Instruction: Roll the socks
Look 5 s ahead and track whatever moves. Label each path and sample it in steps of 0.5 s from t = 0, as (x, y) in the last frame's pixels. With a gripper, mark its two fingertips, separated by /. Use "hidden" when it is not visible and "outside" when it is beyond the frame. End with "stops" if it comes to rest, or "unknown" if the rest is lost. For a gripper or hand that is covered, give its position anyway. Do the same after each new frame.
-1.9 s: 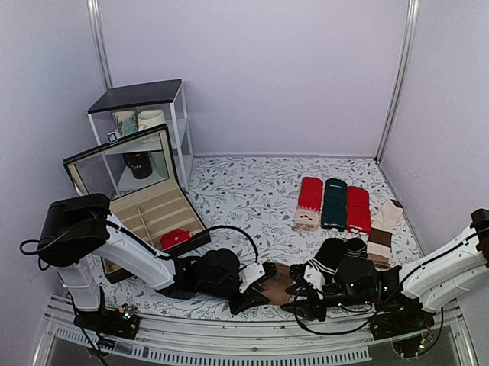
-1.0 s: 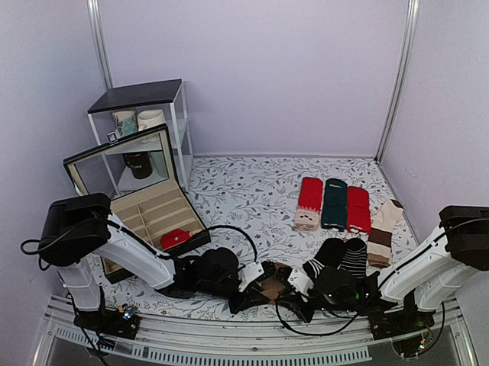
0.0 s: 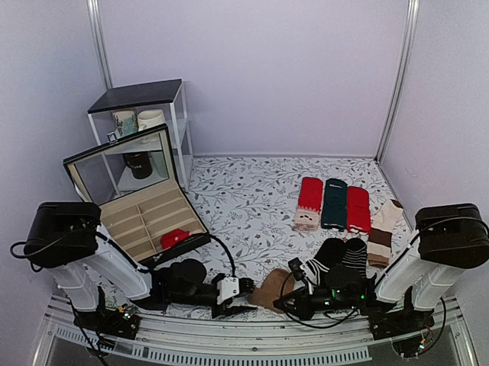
brown sock pair: (273, 290) (273, 291) (273, 291) (276, 291) (281, 291) (284, 292) (285, 294) (287, 295) stops
robot's left gripper: (254, 290)/(255, 309) (256, 286)/(257, 306) (260, 295)/(258, 315) (265, 292)/(265, 312) (273, 295)/(273, 308) (274, 300)/(274, 303) (277, 305)/(277, 308) (277, 306)/(277, 308) (277, 306)/(278, 309) (271, 300)/(273, 313) (271, 290)/(270, 311)
robot's right gripper: (277, 306)/(278, 306) (277, 307)/(278, 307) (277, 308)/(278, 307) (277, 307)/(278, 307) (281, 307)/(282, 306) (282, 303)/(285, 301) (293, 286)/(300, 277) (295, 307)/(302, 293) (285, 310)/(290, 302) (296, 306)/(297, 305) (294, 307)/(295, 307)

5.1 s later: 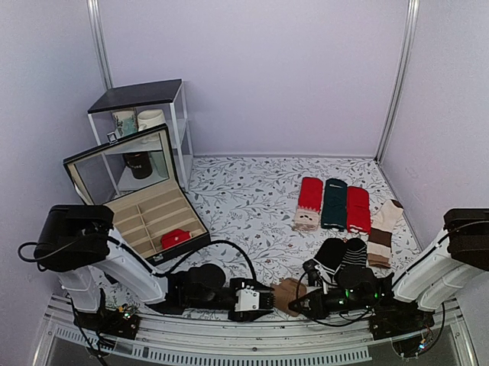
brown sock pair: (289, 297) (288, 297) (288, 297) (288, 298) (289, 298) (290, 299) (290, 299) (290, 299) (289, 300) (283, 303) (270, 305)
robot's left gripper: (273, 289)/(272, 309) (274, 283)/(274, 304) (277, 293)/(276, 310) (278, 302)/(278, 305) (278, 306)/(278, 308) (277, 305)/(277, 307) (277, 305)/(277, 308) (277, 306)/(277, 308) (277, 306)/(277, 308) (272, 296)/(272, 307) (259, 290)/(257, 325)
robot's right gripper: (291, 308)/(293, 307) (289, 308)/(290, 308) (289, 308)/(290, 307) (289, 307)/(294, 305) (300, 285)/(307, 276) (294, 315)/(303, 300) (291, 311)/(301, 297) (291, 312)/(300, 298) (290, 311)/(293, 306) (292, 312)/(294, 309) (278, 315)/(280, 313)

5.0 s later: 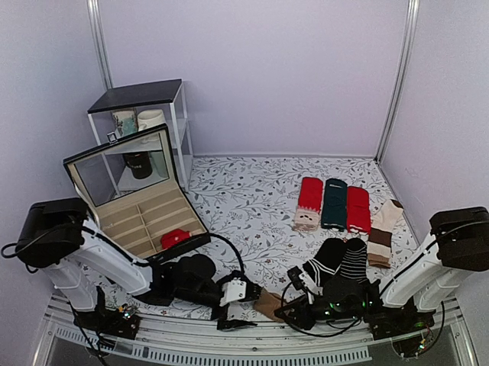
robot's left gripper: (258, 289)/(255, 325) (244, 265)/(248, 305) (255, 298)/(249, 329) (259, 295)/(256, 322) (258, 304)/(258, 315) (260, 309)/(260, 311) (265, 310)/(266, 312) (265, 311)/(265, 313) (266, 311)/(266, 313) (265, 311)/(266, 313) (253, 297)/(253, 311)
robot's right gripper: (277, 315)/(280, 313) (273, 316)/(275, 314) (272, 316)/(275, 314) (272, 316)/(274, 314) (272, 315)/(275, 313) (271, 314)/(275, 311) (283, 298)/(292, 286) (280, 314)/(287, 297) (277, 320)/(283, 304) (276, 316)/(279, 310) (273, 313)/(276, 308)

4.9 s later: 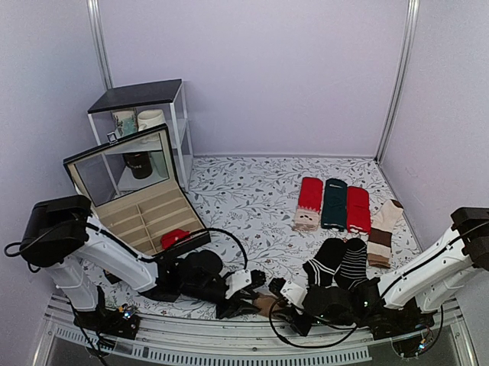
brown sock pair: (268, 307) (264, 305) (263, 306) (262, 307) (258, 306) (257, 306) (259, 307) (265, 307) (268, 304) stops
robot's left gripper: (258, 298)/(259, 311) (251, 292)/(249, 316) (258, 293)/(255, 317) (259, 300)/(257, 314) (247, 285)/(248, 308) (250, 296)/(248, 318) (255, 300)/(254, 313) (257, 305)/(257, 307) (261, 302)/(261, 304) stops
robot's right gripper: (274, 313)/(277, 309) (272, 312)/(275, 308) (269, 313)/(271, 309) (267, 313)/(270, 310) (266, 312)/(268, 309) (264, 312)/(266, 310) (263, 313)/(265, 310) (268, 315)/(275, 304) (289, 309)/(296, 292) (280, 319)/(286, 302) (273, 316)/(280, 301)

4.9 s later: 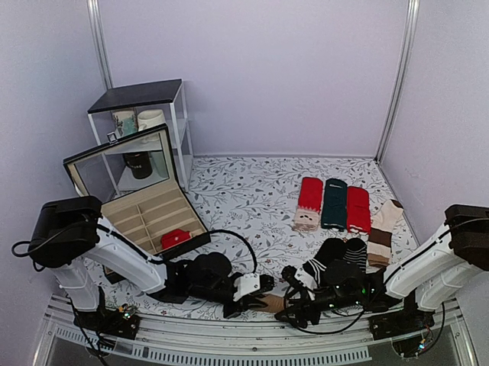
brown sock pair: (270, 303) (270, 303) (264, 301) (262, 300) (262, 300) (261, 299) (261, 299) (262, 299) (264, 301) (266, 302) (269, 299)
robot's left gripper: (263, 302)/(264, 304) (265, 301)/(265, 304) (252, 284)/(254, 302) (249, 288)/(246, 313) (258, 289)/(252, 312) (257, 287)/(253, 307) (257, 292)/(254, 307) (258, 295)/(256, 305) (258, 296)/(257, 304) (256, 302)/(256, 307) (261, 298)/(260, 302)
robot's right gripper: (275, 317)/(282, 301) (275, 308)/(277, 303) (269, 306)/(271, 304) (267, 306)/(269, 304) (267, 306)/(268, 304) (267, 306)/(269, 304) (267, 306)/(269, 304) (267, 306)/(269, 305) (268, 306)/(270, 305) (268, 309)/(270, 308) (273, 304)/(281, 300)

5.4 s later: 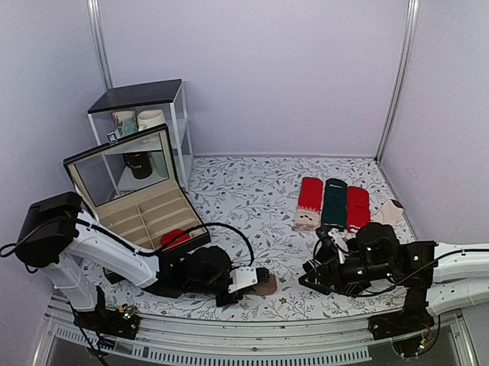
brown sock pair: (263, 284) (234, 225) (189, 187) (177, 197) (178, 207) (178, 213) (179, 215) (184, 211) (189, 207) (191, 205) (186, 209)
black compartment box with glass lid: (138, 209) (138, 209) (138, 209) (138, 209) (138, 209) (138, 209) (139, 209) (145, 209) (152, 208) (156, 209) (152, 213)
red rolled sock: (175, 238) hidden (175, 238) (175, 238) (175, 238) (175, 238) (176, 237) (182, 232) (188, 227) (191, 225) (187, 229)
robot's left gripper: (253, 283)/(253, 287) (228, 231)/(230, 234) (182, 190)/(184, 192) (170, 200)/(172, 202) (170, 212)/(172, 214) (171, 218)/(173, 220) (171, 222)/(173, 223) (172, 224)/(174, 226) (177, 222)/(179, 224) (187, 213)/(189, 215) (179, 219)/(181, 220)
robot's right gripper: (300, 281)/(310, 274) (310, 281)/(322, 274) (309, 283)/(321, 275) (311, 281)/(322, 274) (313, 287)/(323, 280) stops

